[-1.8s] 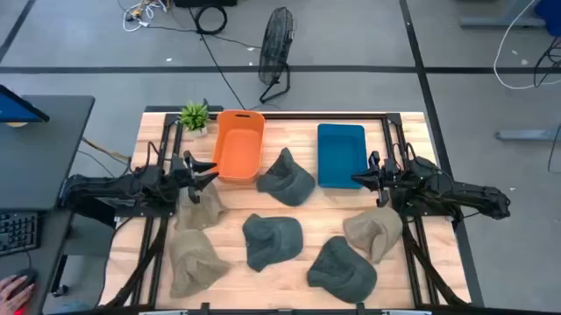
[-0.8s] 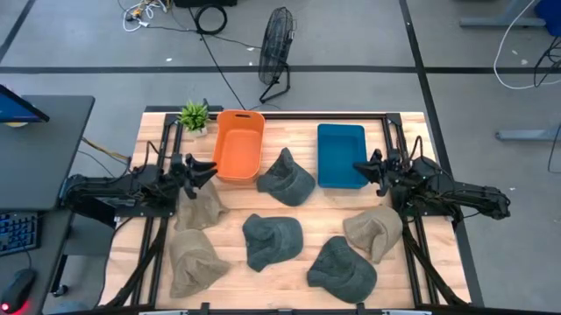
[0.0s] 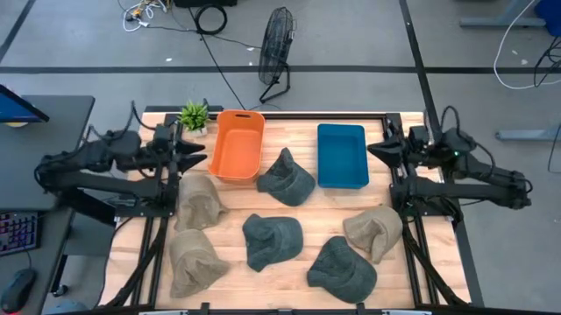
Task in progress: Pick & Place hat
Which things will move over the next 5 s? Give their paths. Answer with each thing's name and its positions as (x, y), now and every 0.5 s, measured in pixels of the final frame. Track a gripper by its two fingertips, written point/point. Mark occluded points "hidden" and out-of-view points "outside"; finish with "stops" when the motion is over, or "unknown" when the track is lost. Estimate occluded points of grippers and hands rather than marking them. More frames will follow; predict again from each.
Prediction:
tan baseball cap: (199, 204) (199, 204) (199, 204) (201, 204) (205, 203) (211, 188) (220, 163) (235, 141) (234, 151) (237, 149) (246, 149)
robot's left gripper: (207, 148)/(209, 157) (188, 177)/(193, 184) (187, 192)/(192, 199) (193, 193)/(198, 200) (197, 196)/(197, 196) (201, 186)/(201, 186) (213, 155)/(213, 155) (230, 133)/(230, 133) (238, 145)/(238, 145) (240, 139)/(240, 140) (247, 141)/(248, 141)
robot's right gripper: (365, 150)/(364, 148) (339, 152)/(337, 140) (324, 162)/(321, 150) stops

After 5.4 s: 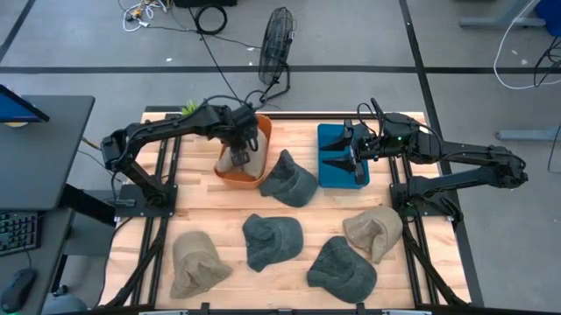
robot's left gripper: (243, 144)/(243, 146) (241, 149)/(243, 157) (232, 159)/(236, 167) (211, 204)/(215, 213) (191, 232)/(197, 240) (186, 251)/(190, 260) (188, 267)/(192, 277) (172, 258)/(174, 268) (182, 264)/(184, 273) (187, 260)/(191, 269) (196, 252)/(199, 259)
robot's right gripper: (322, 161)/(320, 149) (322, 163)/(320, 151) (322, 162)/(320, 151) (322, 163)/(320, 152) (322, 165)/(320, 154) (322, 165)/(320, 155) (322, 167)/(320, 156) (322, 171)/(320, 161) (322, 171)/(320, 161) (314, 175)/(313, 165) (314, 180)/(312, 169)

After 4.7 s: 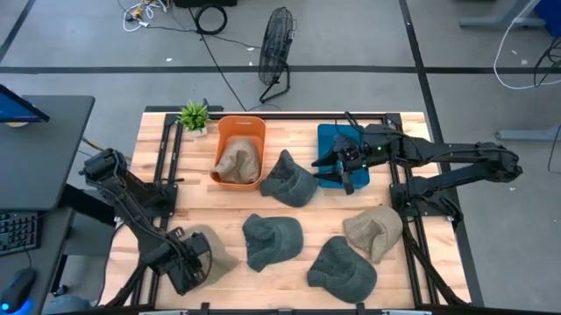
tan baseball cap: (203, 260) (206, 260) (209, 261) (214, 253) (222, 239) (234, 212) (241, 179) (243, 161) (240, 154) (238, 147) (238, 153)
robot's left gripper: (193, 255)/(197, 264) (196, 253)/(197, 255) (200, 260)/(200, 260) (199, 253)/(199, 253) (211, 239)/(211, 239) (220, 214)/(220, 214) (229, 180)/(229, 180) (230, 154)/(230, 154) (229, 144)/(229, 144) (232, 140)/(232, 140) (231, 144)/(232, 147)

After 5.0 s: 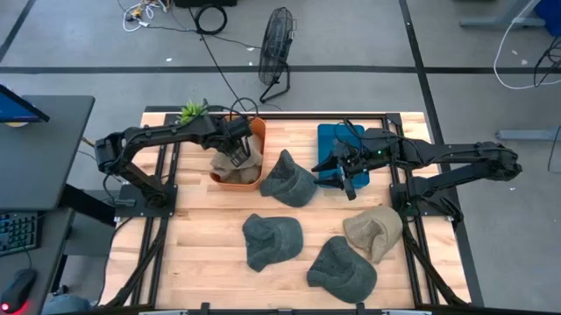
tan baseball cap: (374, 233) (374, 233) (374, 233) (374, 233) (374, 233) (374, 233) (374, 233) (374, 233) (374, 234) (356, 239) (327, 230)
robot's left gripper: (231, 144)/(232, 147) (238, 140)/(244, 148) (237, 177)/(240, 188) (235, 205)/(239, 217) (248, 221)/(253, 232) (247, 222)/(252, 232) (248, 222)/(253, 233) (249, 222)/(253, 233) (249, 222)/(254, 233) (252, 223)/(256, 233) (259, 217)/(264, 227)
robot's right gripper: (314, 182)/(312, 171) (314, 182)/(312, 171) (316, 192)/(312, 181) (327, 223)/(319, 211) (352, 266)/(344, 255) (371, 242)/(374, 231) (383, 224)/(389, 214) (377, 226)/(384, 217) (380, 225)/(384, 220) (368, 233)/(369, 232) (325, 226)/(325, 226)

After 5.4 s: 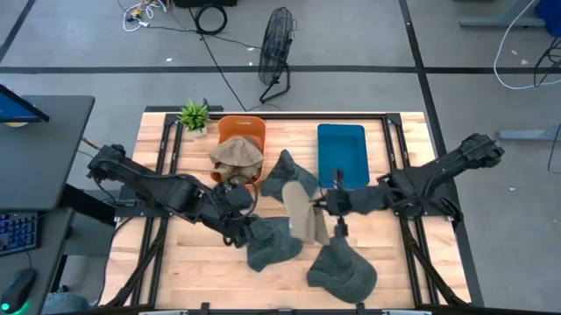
tan baseball cap: (304, 214) (295, 198) (291, 189) (293, 191) (289, 196) (288, 198) (283, 192) (272, 174) (252, 151) (244, 150) (242, 152)
robot's left gripper: (251, 208)/(256, 219) (260, 185)/(267, 195) (277, 177)/(281, 188) (285, 182)/(289, 193) (279, 181)/(281, 191) (280, 187)/(280, 189) (272, 184)/(272, 185) (259, 158)/(259, 159) (236, 136)/(237, 137) (229, 133)/(230, 134) (227, 141)/(228, 142)
robot's right gripper: (310, 204)/(310, 204) (298, 183)/(298, 183) (296, 184)/(296, 184) (298, 183)/(298, 182) (296, 194)/(296, 193) (296, 195)/(296, 192) (299, 203)/(302, 189) (305, 207)/(309, 194) stops

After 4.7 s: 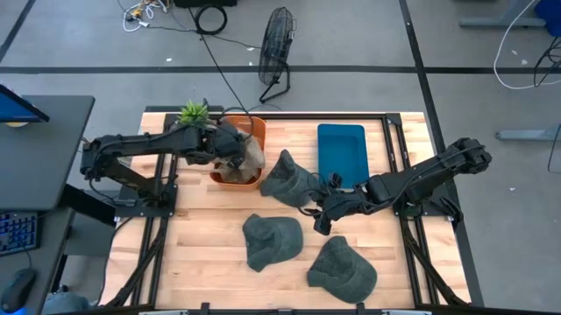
robot's left gripper: (226, 139)/(227, 140) (228, 144)/(230, 146) (223, 149)/(230, 155) (234, 147)/(241, 158) (241, 180)/(246, 192) (258, 214)/(259, 227) (259, 217)/(261, 229) (262, 218)/(262, 231) (276, 228)/(274, 240) (275, 232)/(274, 238) (283, 232)/(283, 232)
robot's right gripper: (305, 210)/(310, 196) (305, 210)/(310, 196) (304, 210)/(308, 196) (303, 203)/(308, 189) (302, 214)/(306, 201) (300, 214)/(303, 201) (296, 205)/(301, 193) (301, 220)/(306, 208) (308, 223)/(313, 211) (310, 228)/(317, 217) (308, 233)/(314, 225)

